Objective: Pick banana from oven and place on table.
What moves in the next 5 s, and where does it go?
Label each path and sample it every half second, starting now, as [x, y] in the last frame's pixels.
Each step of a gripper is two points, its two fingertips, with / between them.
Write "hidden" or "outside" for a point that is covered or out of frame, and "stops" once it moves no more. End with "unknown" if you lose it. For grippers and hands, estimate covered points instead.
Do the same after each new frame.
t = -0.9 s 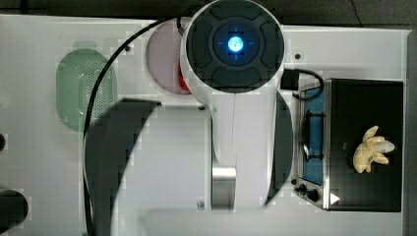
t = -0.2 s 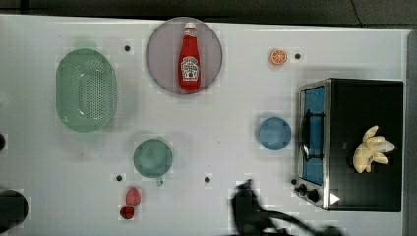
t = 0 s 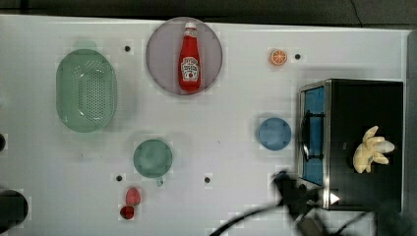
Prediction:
peeled plush banana: [372, 150] [372, 150] [372, 150] [372, 150] [370, 149] [366, 146] [363, 143] hidden hidden hidden hidden
gripper: [314, 234]/[286, 185] [355, 183]/[341, 144] [389, 182]/[374, 150] [387, 172]/[371, 143] [371, 155]/[362, 141] [381, 144]/[373, 132] [394, 150]/[382, 138] [272, 139]/[258, 125] [218, 143]/[209, 132] [227, 156]/[221, 147] [225, 146]/[219, 137]

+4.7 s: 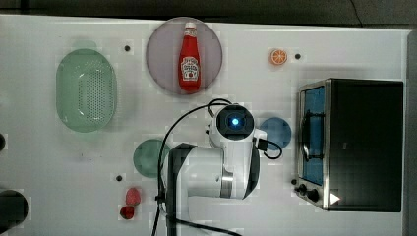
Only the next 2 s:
gripper: [227, 153]/[221, 143] [223, 146]/[217, 136] [226, 151]/[212, 126] [233, 154]/[213, 120] [253, 172]/[221, 117]

